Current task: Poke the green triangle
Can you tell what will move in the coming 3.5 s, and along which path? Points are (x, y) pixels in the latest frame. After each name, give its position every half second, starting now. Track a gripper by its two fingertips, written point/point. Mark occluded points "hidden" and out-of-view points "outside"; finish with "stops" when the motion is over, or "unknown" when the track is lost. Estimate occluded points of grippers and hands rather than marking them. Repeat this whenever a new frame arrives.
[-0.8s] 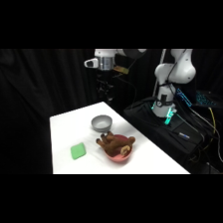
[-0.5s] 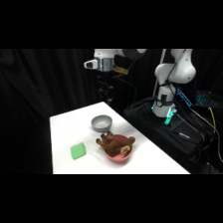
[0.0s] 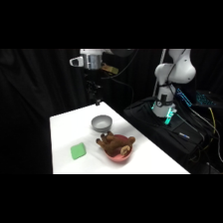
black robot gripper: (98, 105)/(92, 99) (83, 109)/(81, 104) (78, 116)/(76, 112) (73, 123)/(73, 120) (75, 134)/(75, 132) (76, 144)/(75, 142) (77, 150)/(76, 148) (75, 149)/(74, 147)

